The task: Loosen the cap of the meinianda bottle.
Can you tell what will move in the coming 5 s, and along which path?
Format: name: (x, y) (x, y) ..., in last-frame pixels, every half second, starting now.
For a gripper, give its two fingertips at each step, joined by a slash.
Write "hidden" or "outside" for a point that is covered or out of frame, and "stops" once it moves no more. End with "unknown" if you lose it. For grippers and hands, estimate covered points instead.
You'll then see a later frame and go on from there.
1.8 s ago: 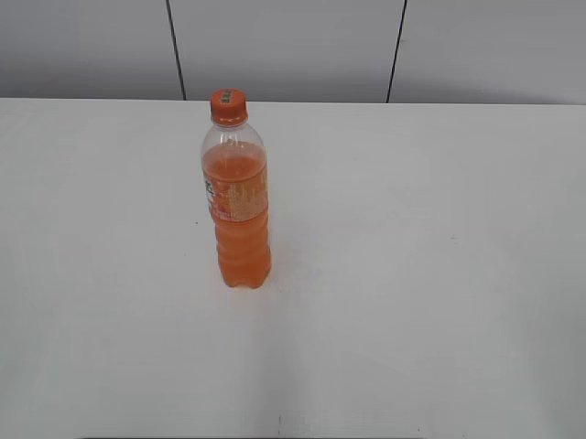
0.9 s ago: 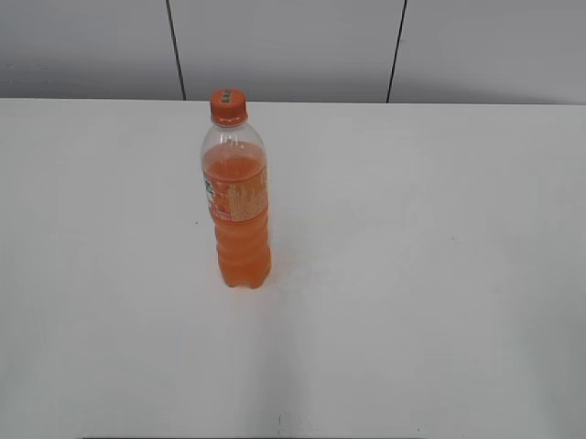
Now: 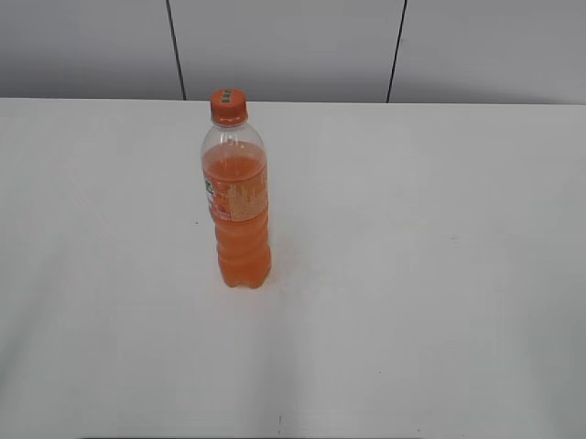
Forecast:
orange soda bottle: (237, 195) (237, 195) (237, 195) (237, 195) (237, 195) (237, 195) (237, 195) (237, 194) (238, 190) (239, 190) (269, 201)
orange bottle cap: (228, 106) (228, 106) (228, 106) (228, 106) (228, 106) (228, 106) (228, 106) (228, 105) (230, 99) (231, 99) (269, 114)
robot's left gripper: outside outside outside (33, 138)/(85, 163) (149, 197)/(170, 232) (197, 209)/(203, 242) (247, 203)/(249, 237) (263, 214)/(264, 240) (264, 212)/(265, 236) (264, 212)/(265, 236) (293, 221)/(294, 249)

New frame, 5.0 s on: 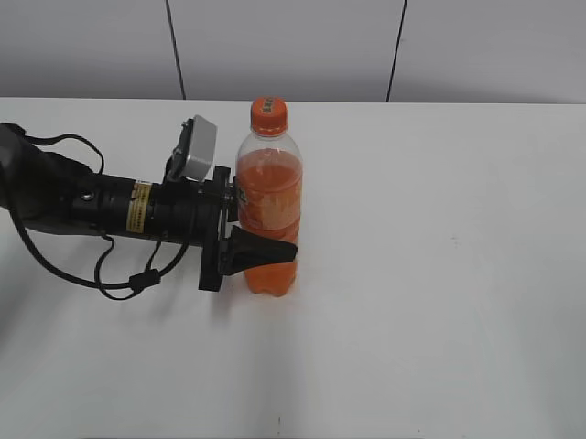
orange soda bottle: (269, 201) (278, 202) stops
orange bottle cap: (269, 114) (279, 116) (284, 116) (283, 115) (283, 114) (283, 114) (283, 114) (280, 114) stops
robot's left gripper: (293, 221)/(294, 249) (304, 221)/(305, 250) stops
robot's right gripper: outside (496, 92)/outside outside (402, 27)/(466, 56) (266, 68)/(331, 91) (247, 115)/(304, 131) (255, 111)/(309, 125) (248, 102)/(301, 116) (251, 110)/(290, 119) (259, 107)/(292, 114) (253, 88)/(303, 97)

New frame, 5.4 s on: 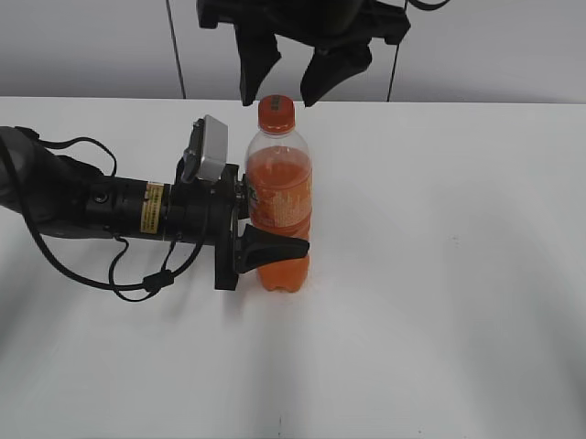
robot's left gripper: (303, 217)/(306, 245) (303, 217)/(306, 245) (303, 217)/(306, 245) (303, 217)/(306, 245) (303, 219)/(306, 247) (303, 220)/(305, 248) (303, 223)/(304, 252) (303, 223)/(304, 252) (304, 228)/(304, 257) stops
robot's right gripper: (252, 97)/(303, 98) (252, 111)/(298, 111) (259, 111)/(291, 111) (260, 113)/(290, 109) (263, 121)/(280, 104) (266, 127)/(272, 104) (271, 131)/(266, 107) (272, 132)/(267, 105) (269, 136)/(264, 93) (240, 113)/(249, 71) (241, 77)/(294, 68)

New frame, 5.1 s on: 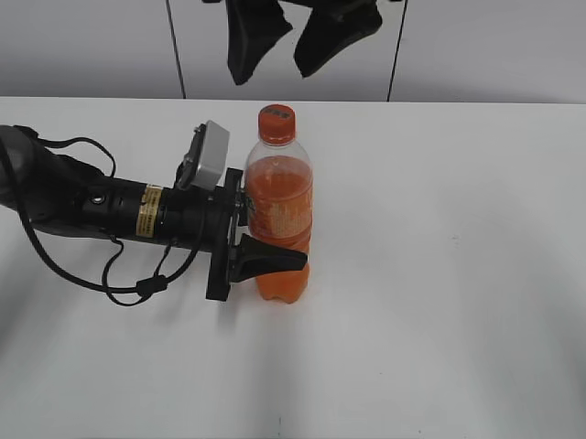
robot's right gripper: (243, 74)/(298, 70) (241, 96)/(298, 100) (247, 119)/(296, 122) (260, 120)/(290, 121) (264, 124)/(289, 115) (270, 127)/(281, 108) (273, 126)/(275, 104) (269, 128)/(271, 105) (262, 139)/(270, 100) (243, 65)/(287, 43) (223, 30)/(290, 54)

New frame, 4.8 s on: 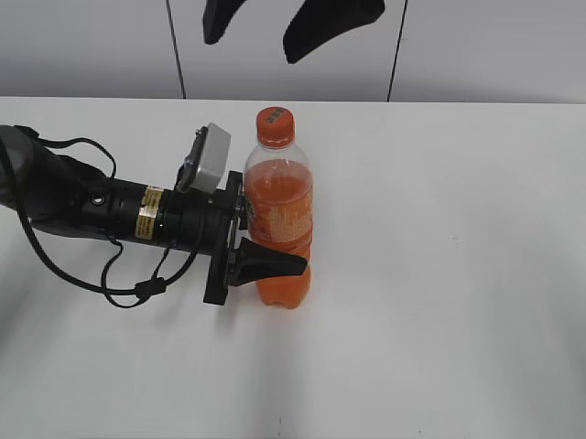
robot's right gripper: (216, 33)/(283, 51) (229, 76)/(291, 93) (242, 82)/(302, 95) (258, 110)/(316, 118) (264, 114)/(321, 119) (252, 108)/(310, 113) (251, 116)/(308, 119) (251, 116)/(307, 119) (264, 117)/(295, 118) (268, 126)/(287, 110) (266, 135)/(268, 110)

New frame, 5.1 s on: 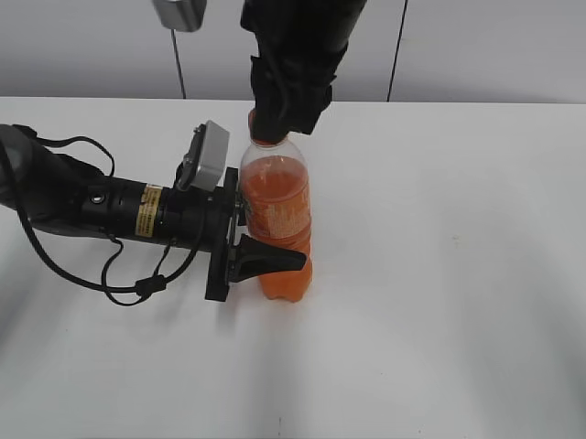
robot's right gripper: (267, 135)/(267, 110) (270, 136)/(263, 111) (270, 136)/(263, 111) (270, 140)/(263, 106) (270, 125)/(266, 82) (241, 63)/(283, 44) (245, 83)/(300, 89) (246, 113)/(299, 118) (241, 119)/(292, 125) (256, 120)/(289, 121) (259, 131)/(276, 114)

